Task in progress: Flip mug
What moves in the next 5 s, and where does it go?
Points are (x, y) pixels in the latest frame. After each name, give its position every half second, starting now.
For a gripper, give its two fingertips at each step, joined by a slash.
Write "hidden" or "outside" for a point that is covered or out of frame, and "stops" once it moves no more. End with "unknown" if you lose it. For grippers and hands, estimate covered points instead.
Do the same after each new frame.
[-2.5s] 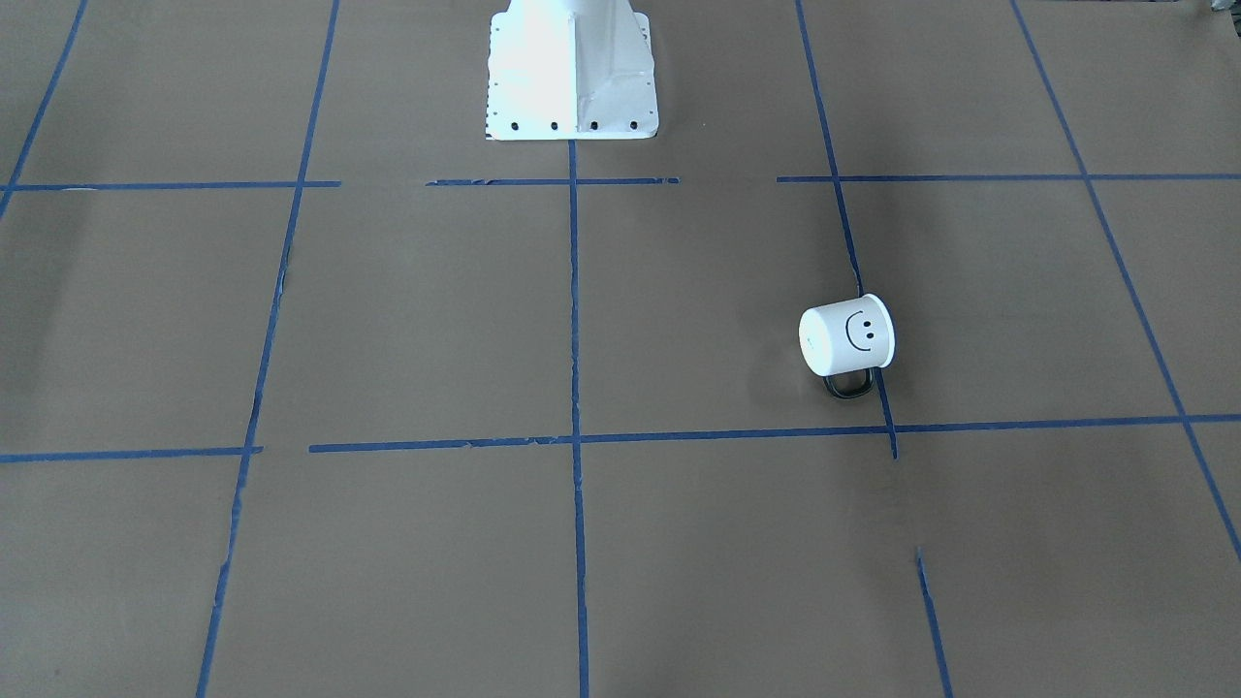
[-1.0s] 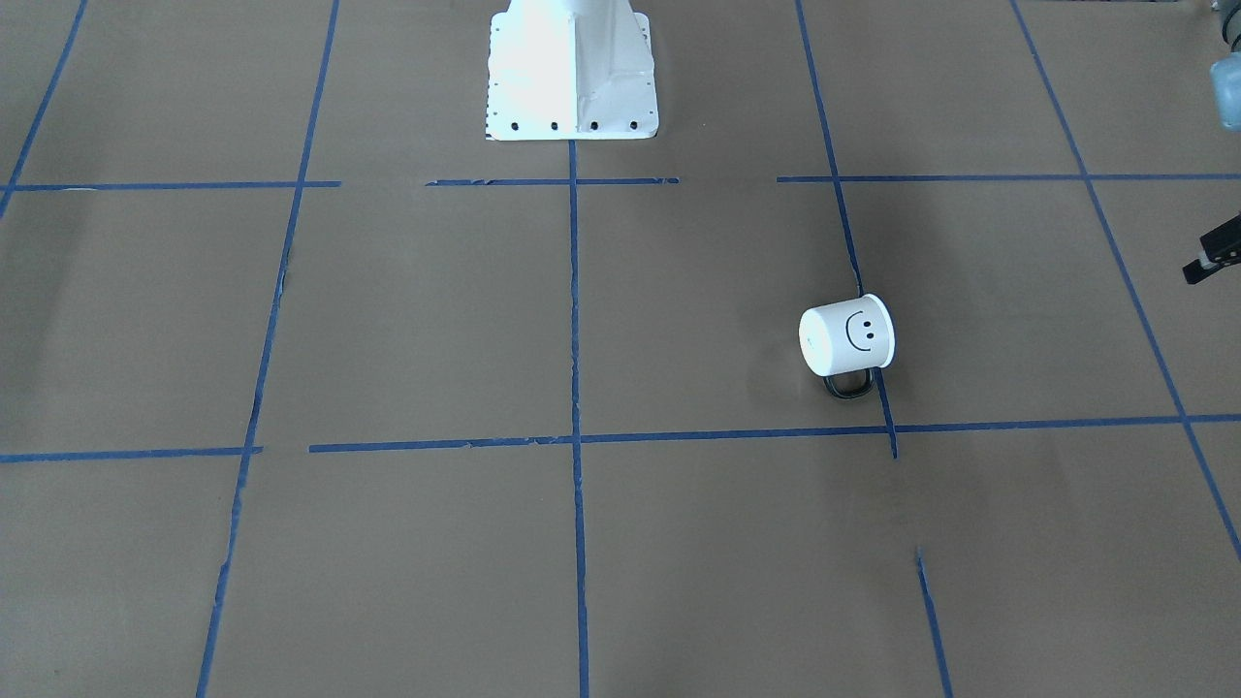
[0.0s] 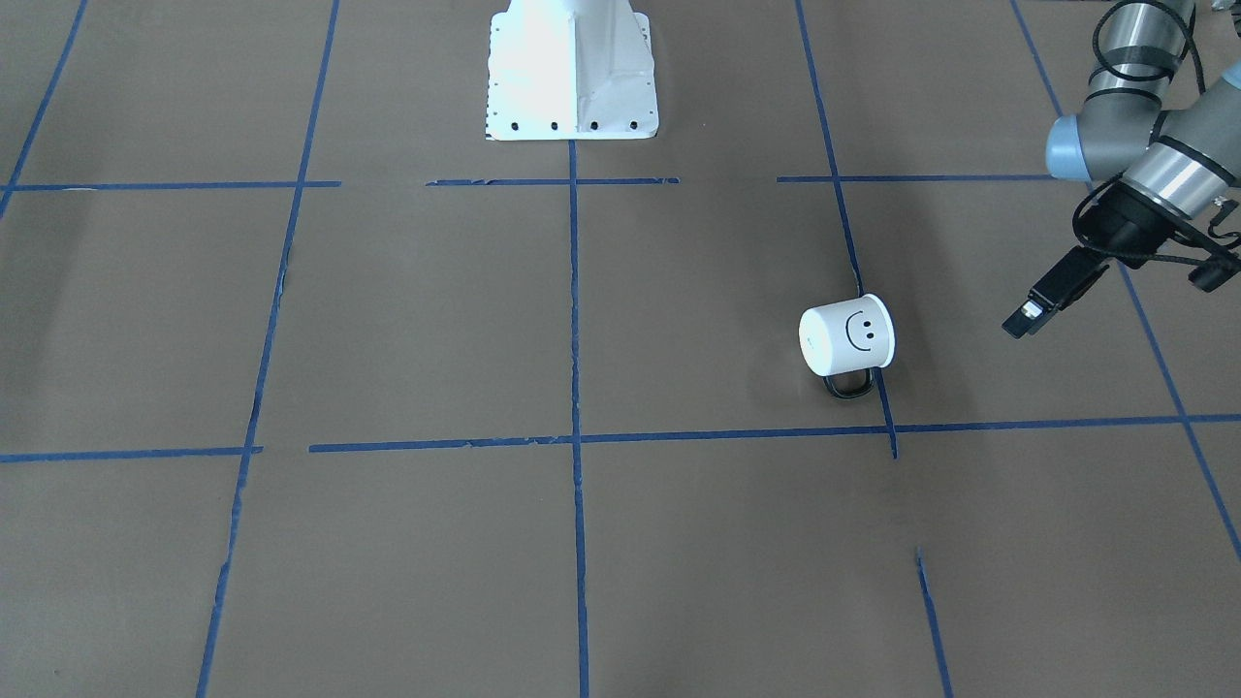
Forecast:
white smiley mug with black handle: (847, 337) (847, 337) (847, 337) (847, 337) (847, 337) (847, 337) (847, 337) (848, 338) (851, 340) (837, 345) (765, 352)
robot's left gripper: (1025, 331)/(1009, 333) (969, 333)/(970, 318) (908, 335)/(909, 320) (892, 325)/(889, 314) (862, 312)/(854, 298) (869, 319)/(866, 297) (873, 341)/(874, 319) (858, 353)/(858, 336) (857, 345)/(857, 343) (850, 336)/(851, 334) (758, 371)/(756, 371)

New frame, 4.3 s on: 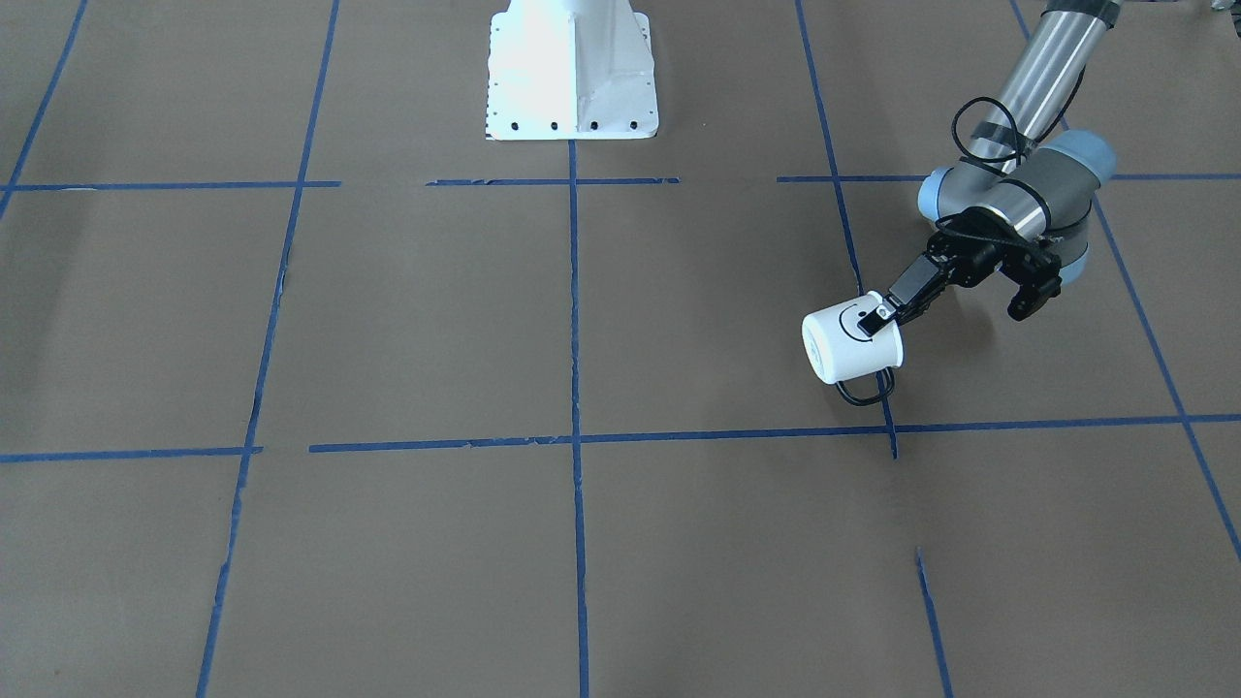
white smiley mug with black handle: (853, 341) (799, 351) (699, 354) (609, 356) (597, 345) (585, 336) (581, 339) (577, 336) stops
robot's left gripper: (859, 335)/(860, 334) (800, 354)/(800, 353) (673, 392)/(670, 393) (584, 366)/(580, 368) (567, 360)/(562, 363) (558, 356)/(553, 359) (555, 361)/(551, 363) (549, 354)/(544, 356) (551, 347)/(531, 355) (612, 323)/(536, 345) (842, 326)/(750, 335)

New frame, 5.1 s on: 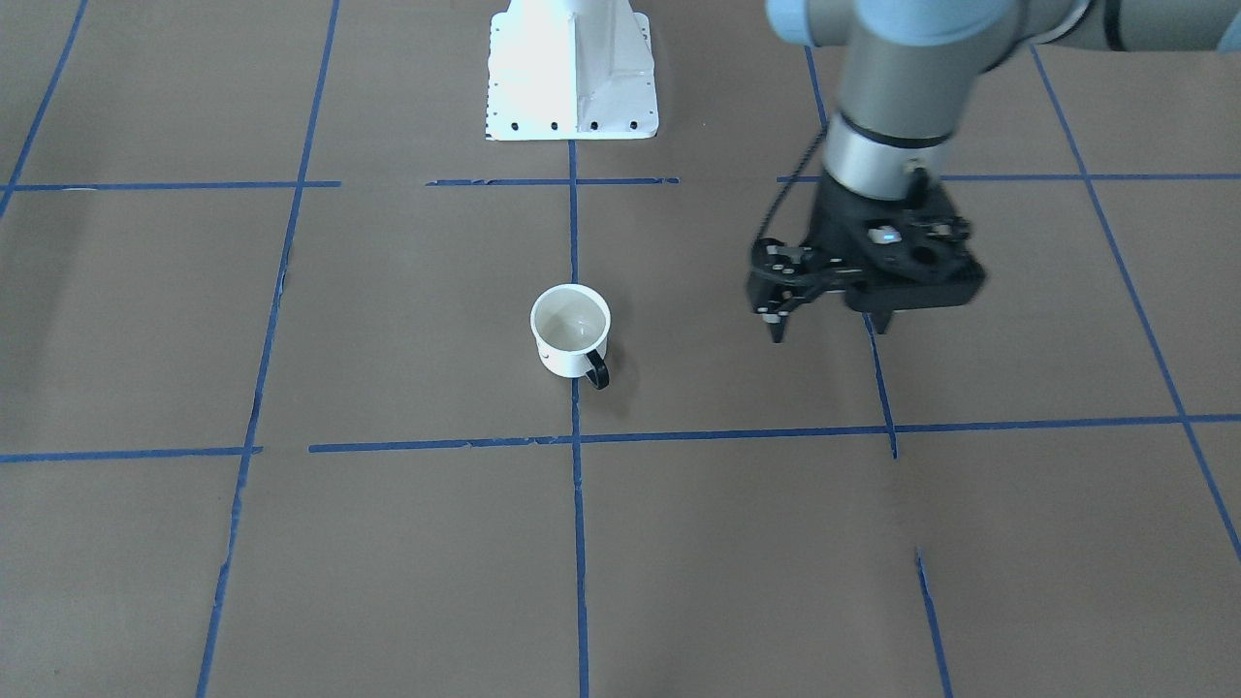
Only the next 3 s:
robot's left gripper: (878, 329)/(784, 335) outside/(1150, 299) outside outside outside outside outside

